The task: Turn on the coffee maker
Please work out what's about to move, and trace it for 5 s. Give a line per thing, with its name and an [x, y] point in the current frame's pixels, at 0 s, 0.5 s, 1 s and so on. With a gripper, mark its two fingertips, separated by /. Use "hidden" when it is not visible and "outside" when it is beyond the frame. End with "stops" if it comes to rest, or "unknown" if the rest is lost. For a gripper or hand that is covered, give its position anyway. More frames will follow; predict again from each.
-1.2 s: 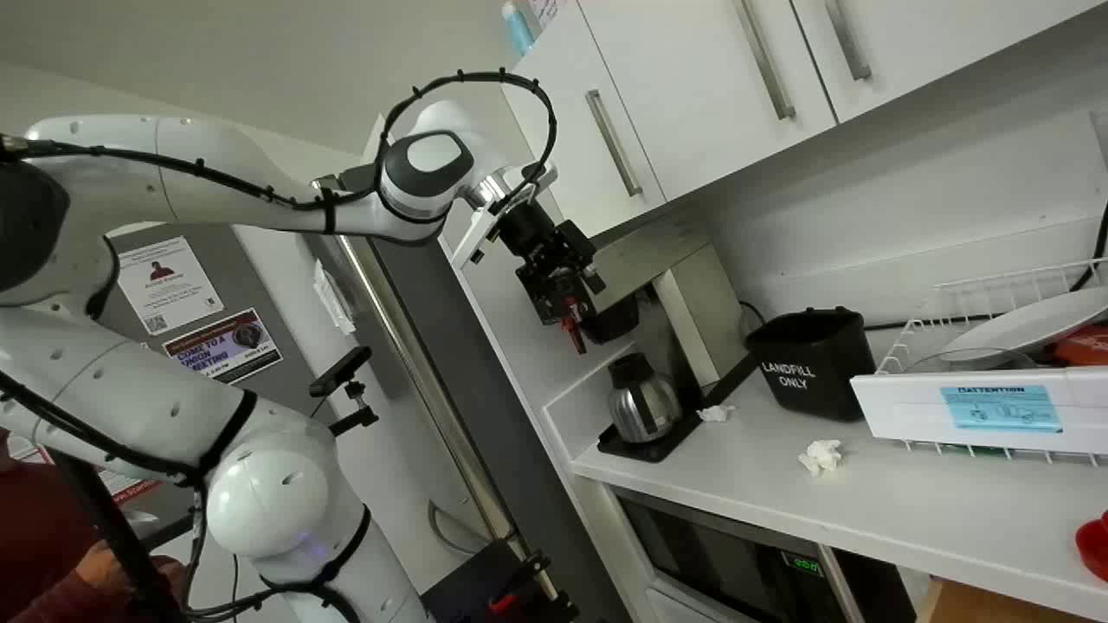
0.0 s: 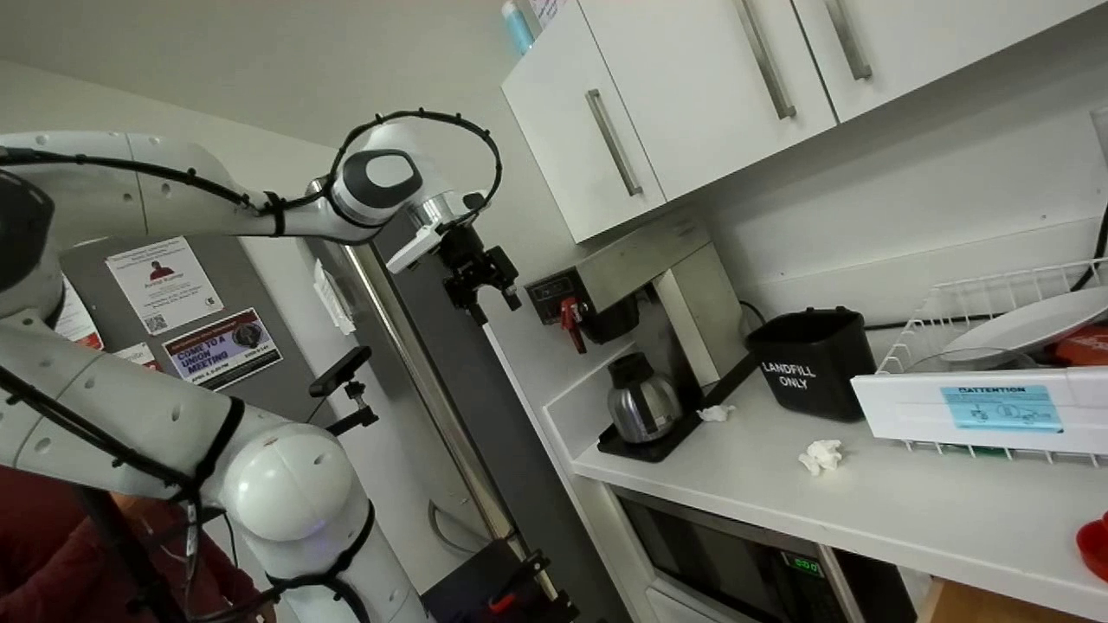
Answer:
gripper: [519, 308]/[488, 323] [503, 307]/[472, 322] [478, 316]/[450, 331] [479, 320]/[467, 326] [500, 327]/[500, 327] [502, 325]/[502, 326] [520, 323]/[520, 323] [536, 318]/[536, 318] [544, 314]/[543, 314] stops

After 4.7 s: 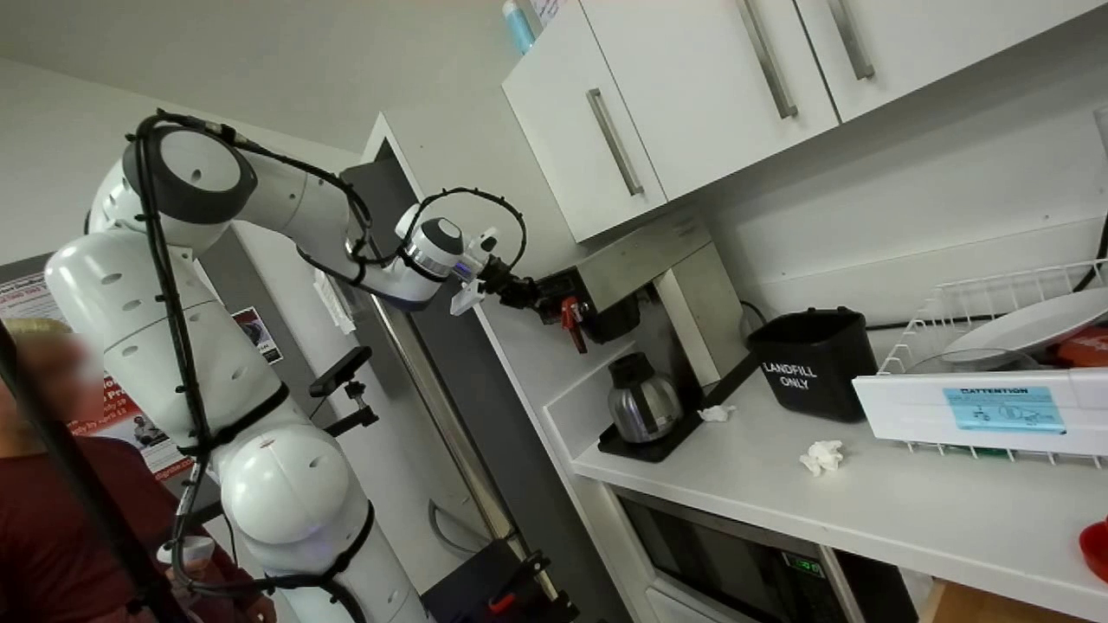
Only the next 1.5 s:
gripper: [545, 311]/[545, 311] [546, 309]/[545, 309] [533, 307]/[533, 307] [503, 295]/[503, 295]

